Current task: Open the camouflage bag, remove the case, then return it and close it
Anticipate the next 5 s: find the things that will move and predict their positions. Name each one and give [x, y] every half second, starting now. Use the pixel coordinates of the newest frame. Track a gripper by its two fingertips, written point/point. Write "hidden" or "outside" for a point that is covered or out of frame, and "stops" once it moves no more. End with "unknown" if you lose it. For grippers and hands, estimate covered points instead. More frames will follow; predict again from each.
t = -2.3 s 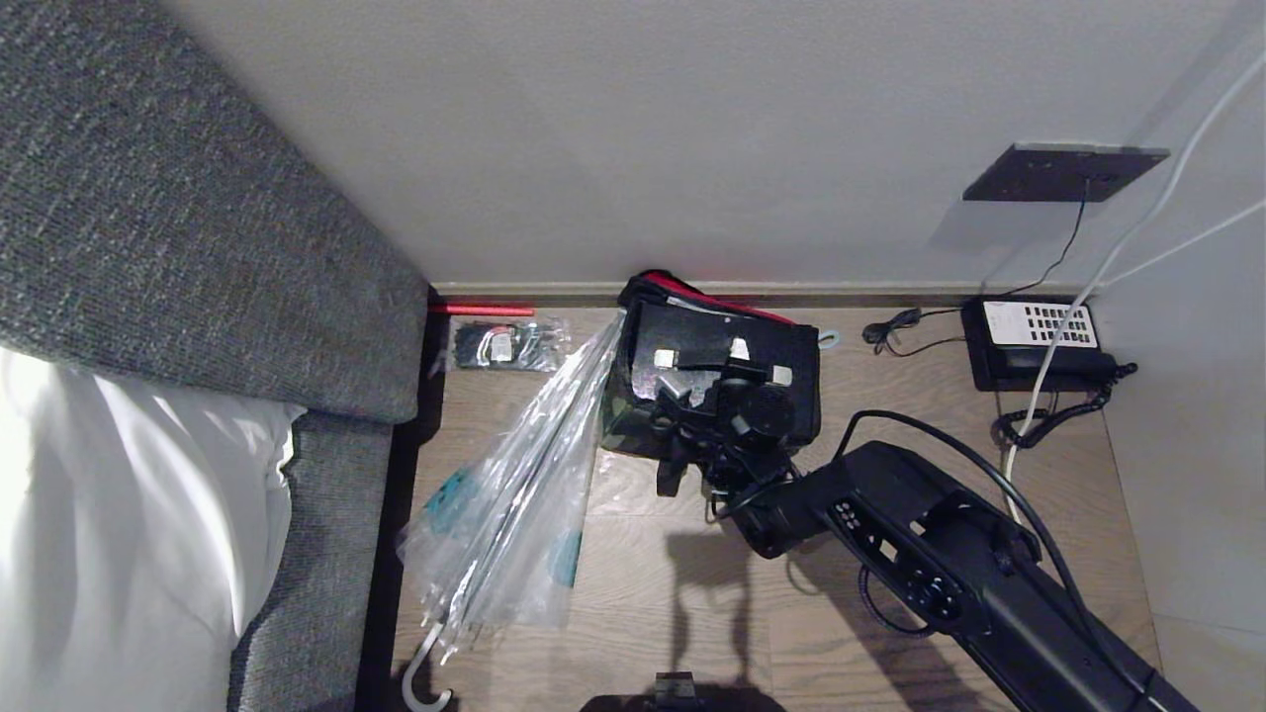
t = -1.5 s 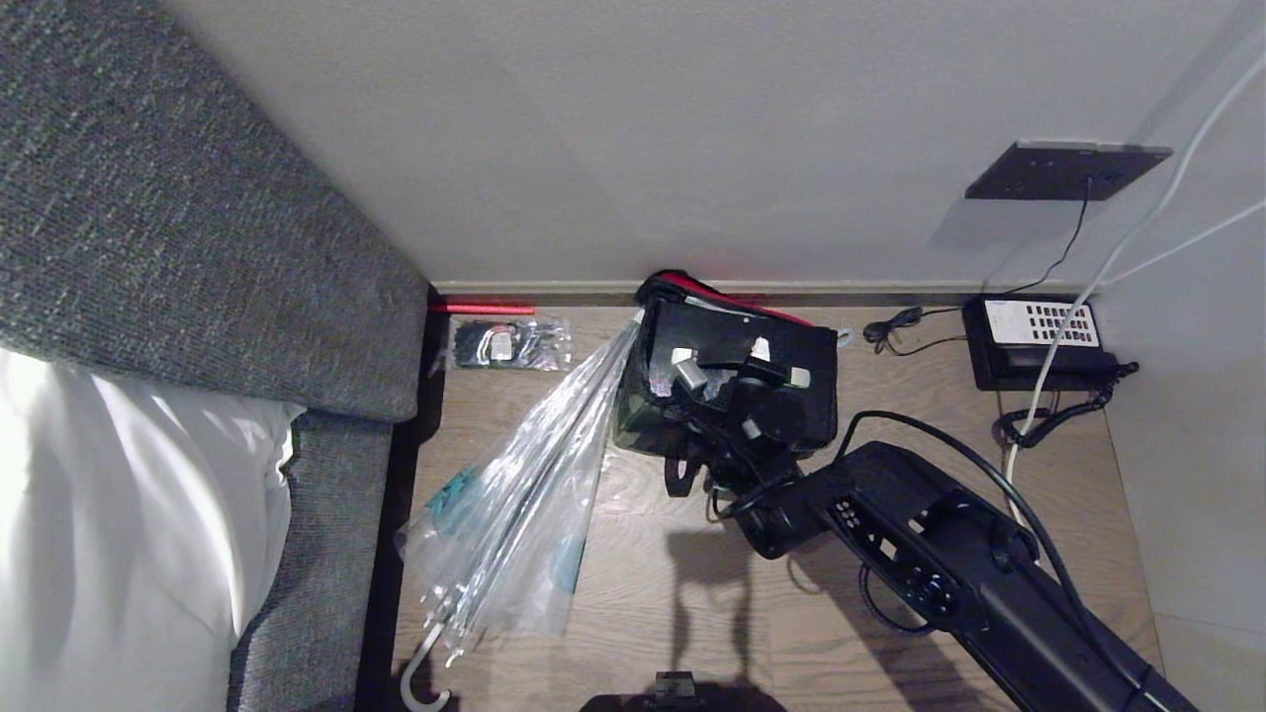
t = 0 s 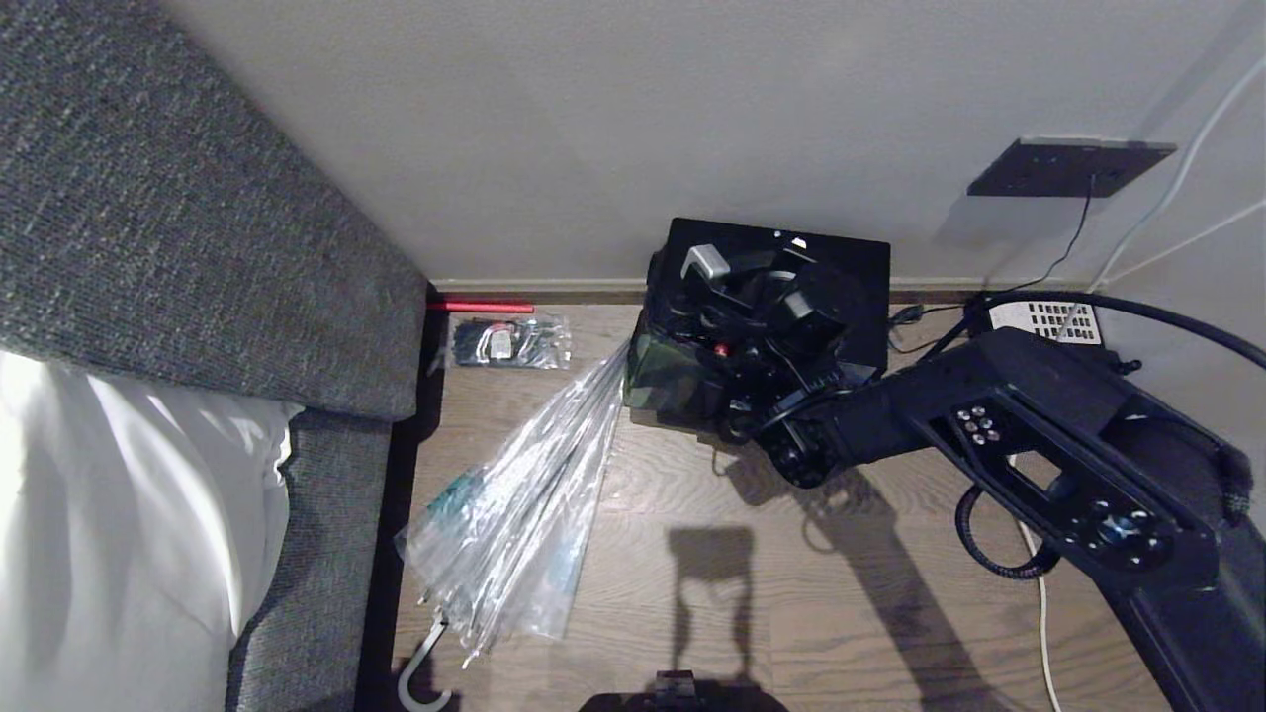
camouflage bag: [752, 350] [752, 377] [750, 385] [743, 383] [736, 385] [736, 381] [736, 377] stops
black case: [766, 309] [770, 345] [769, 353] [763, 351] [756, 355] [756, 351] [756, 348] stops
left gripper: outside outside outside outside outside outside outside outside [216, 572]/[220, 587] [307, 525]/[309, 538] [412, 484]/[412, 494]
right gripper: [799, 243]/[791, 269] [800, 285]/[790, 309] [798, 294]/[788, 318] [793, 295]/[783, 318] [785, 299]/[775, 323] [784, 295]/[774, 320] [783, 290]/[773, 316] stops

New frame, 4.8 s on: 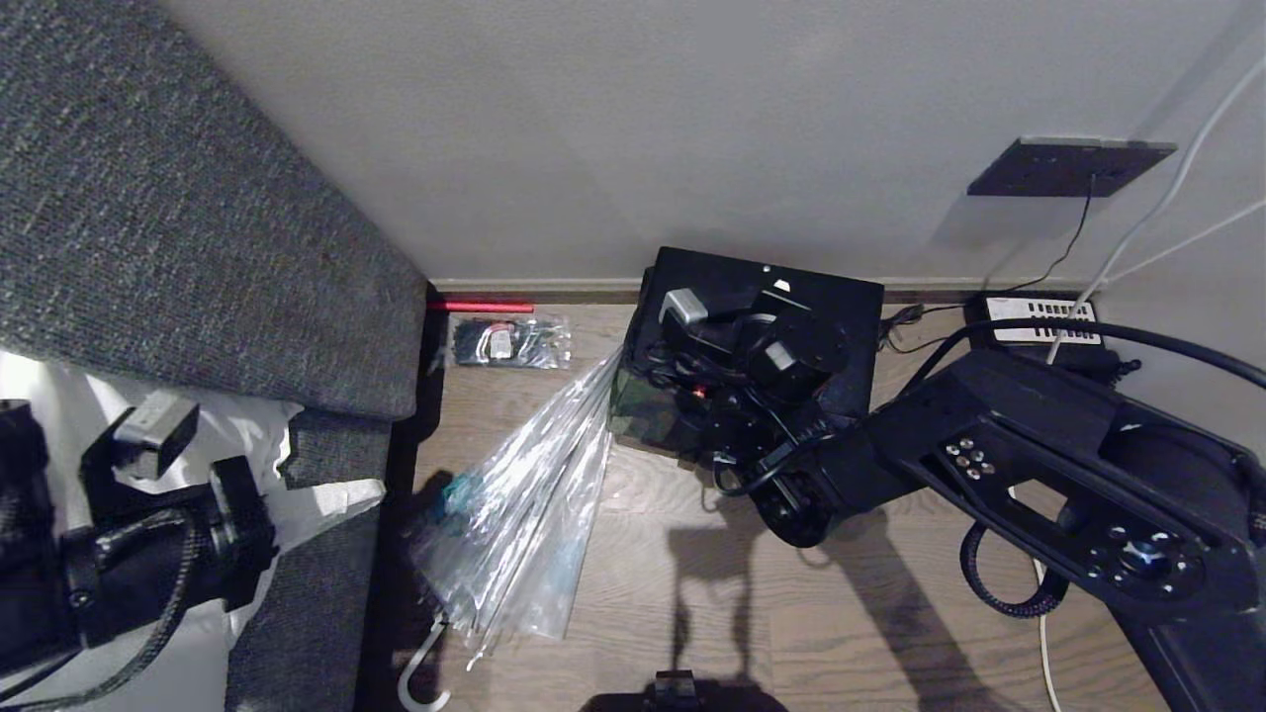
left gripper: [382, 487]/[382, 498] [454, 476]/[454, 486] [508, 453]/[508, 463] [523, 422]/[523, 432] [542, 394]/[542, 404] [569, 376]/[569, 386] [586, 376]/[586, 386] [598, 405]/[598, 415] [578, 403]/[578, 413] [595, 417]/[593, 427] [603, 427]/[603, 437]

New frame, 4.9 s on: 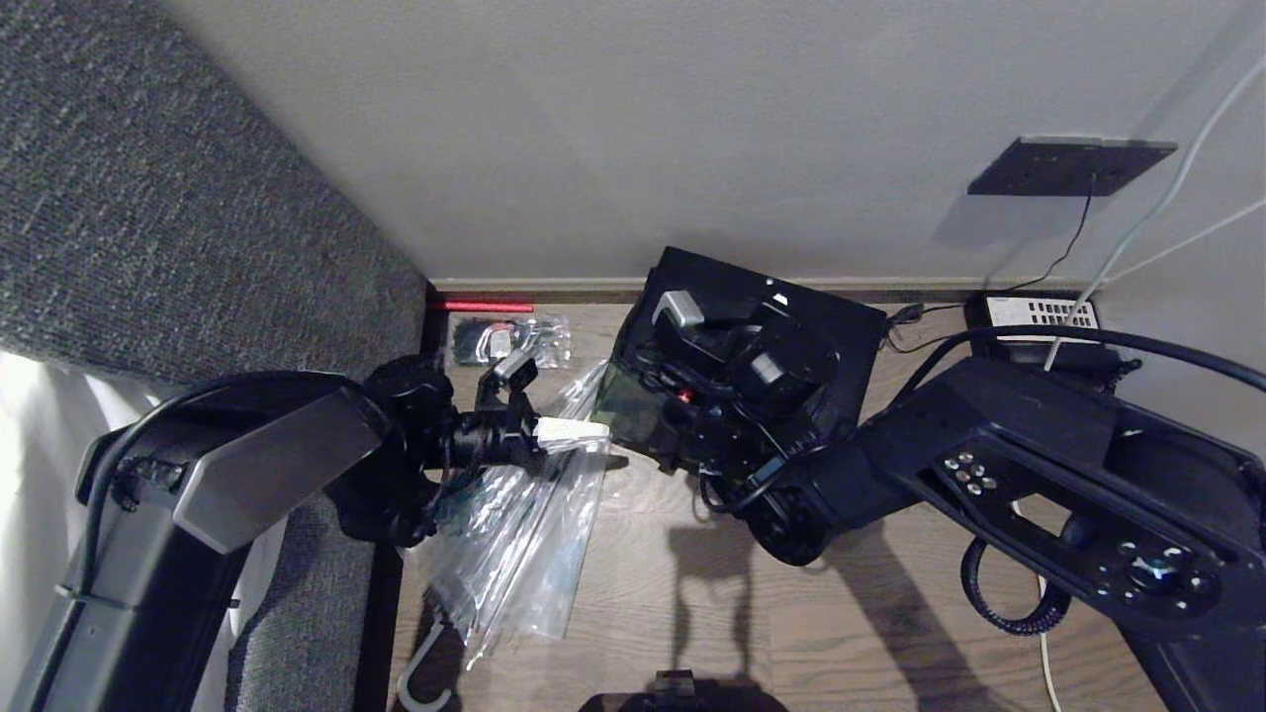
left gripper: [609, 429]/[607, 439] [605, 411]/[603, 419] [605, 380]/[603, 390] [610, 399]/[608, 408] [613, 419]/[612, 427] [612, 428]/[612, 436] [603, 416]/[603, 424] [579, 368]/[579, 378] [566, 336]/[566, 348] [577, 361]/[575, 370] [588, 382]/[584, 389]

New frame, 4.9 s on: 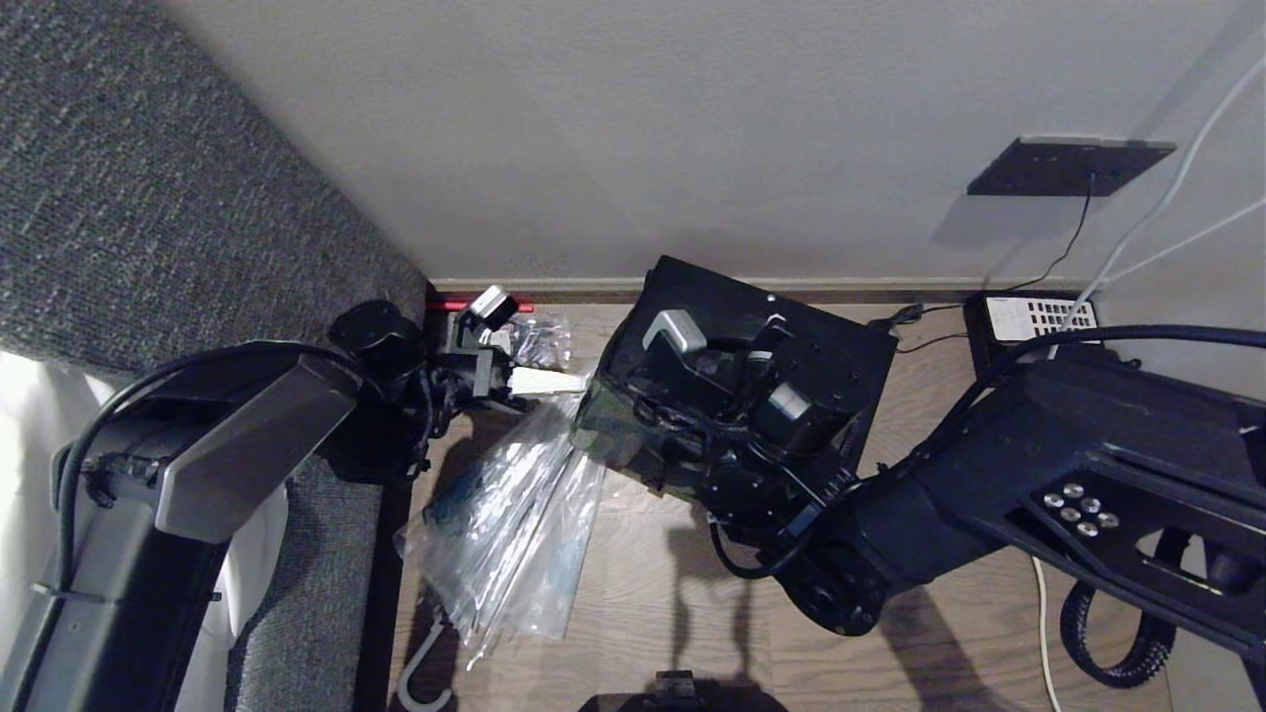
left gripper: [588, 382]/[583, 390] [590, 381]/[586, 389] [593, 380]/[589, 388] [615, 404]/[611, 412] [619, 430]/[615, 438] [625, 441]/[623, 449] [628, 436]/[625, 445] [639, 431]/[640, 448] [647, 438]/[652, 466] [652, 442]/[659, 477] [654, 443]/[660, 478]

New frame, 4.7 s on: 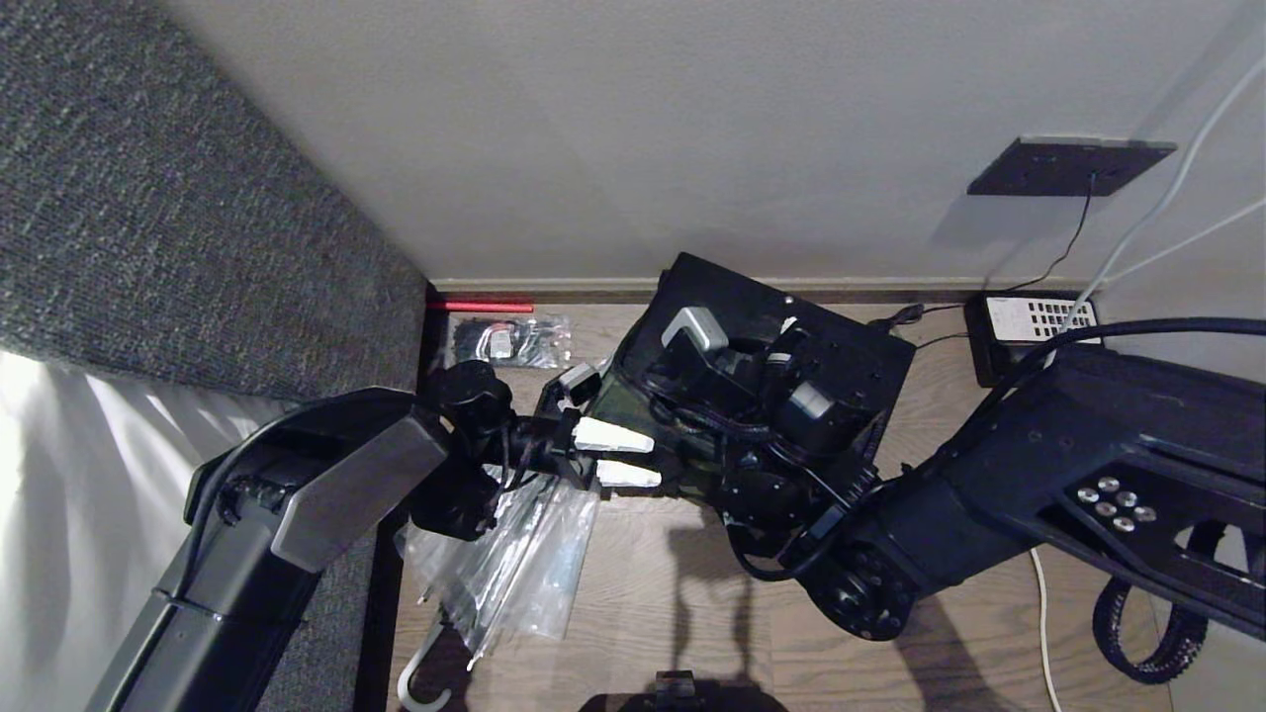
camouflage bag: [730, 401] [731, 402] [731, 403] [732, 405] [730, 414] [728, 422] [726, 431] [725, 445] [710, 476] stops
black case: [764, 370] [765, 371] [766, 371] [767, 372] [766, 373] [766, 372] [772, 368] [778, 350] stops
left gripper: [653, 443]/[661, 479] [654, 442]/[660, 477] [656, 442]/[659, 476] [658, 444]/[659, 475] [664, 460]/[662, 475] [665, 476]/[661, 484] [663, 494]/[659, 502] [661, 484]/[657, 494] [652, 469]/[650, 480] [594, 401]/[592, 413] [561, 357]/[559, 369]
right gripper: [791, 318]/[777, 344] [793, 319]/[779, 345] [794, 320]/[780, 346] [795, 321]/[781, 346] [794, 322]/[780, 348] [793, 321]/[779, 347] [797, 314]/[783, 340] [806, 299]/[792, 325] stops

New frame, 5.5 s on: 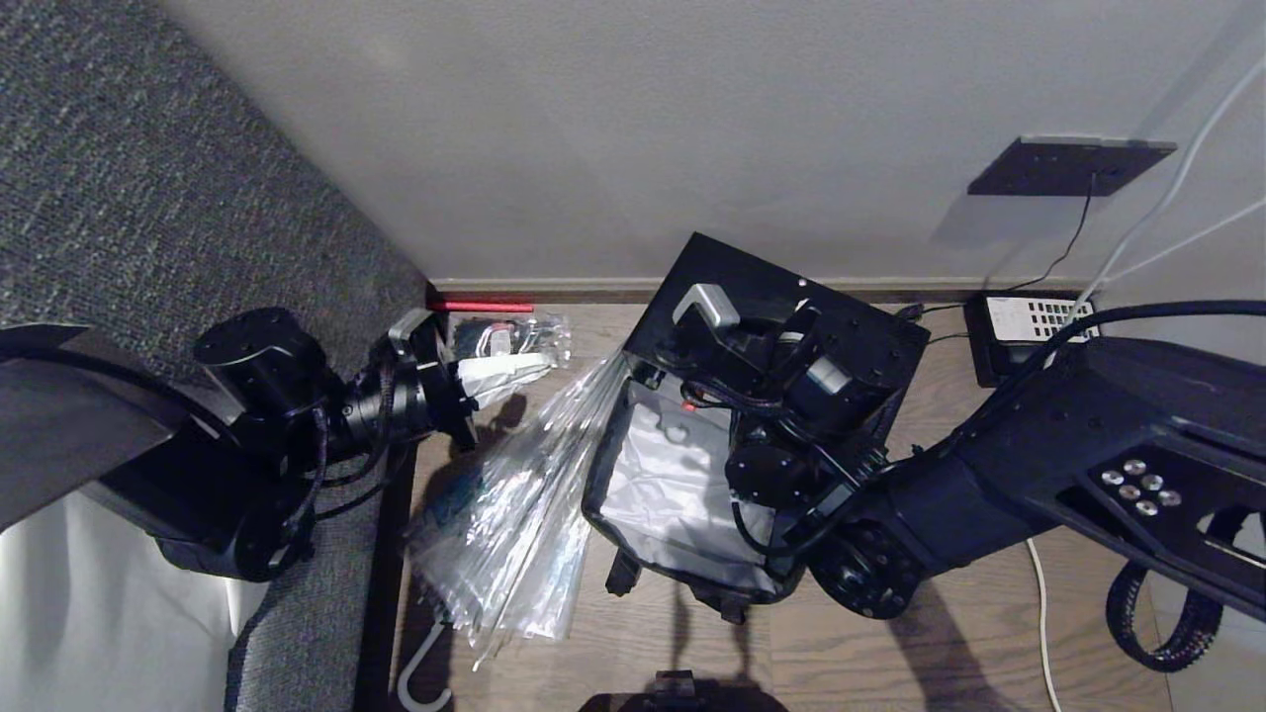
black case: [777, 350] [779, 357] [785, 362] [801, 360] [803, 356] [806, 348] [809, 340] [810, 338] [811, 336] stops
left gripper: [550, 360]/[550, 372] [533, 406]/[535, 420] [520, 423]/[522, 437] [518, 427]/[519, 441] [506, 429]/[508, 443] [373, 510]/[376, 525] [239, 591]/[243, 607] outside outside outside outside
right gripper: [805, 301]/[791, 326] [805, 307]/[791, 333] [813, 312]/[799, 338] [829, 310]/[815, 336] [831, 307]/[817, 332] [834, 299]/[820, 324] [837, 291]/[823, 316] [838, 289]/[824, 314] [839, 287]/[825, 312] stops

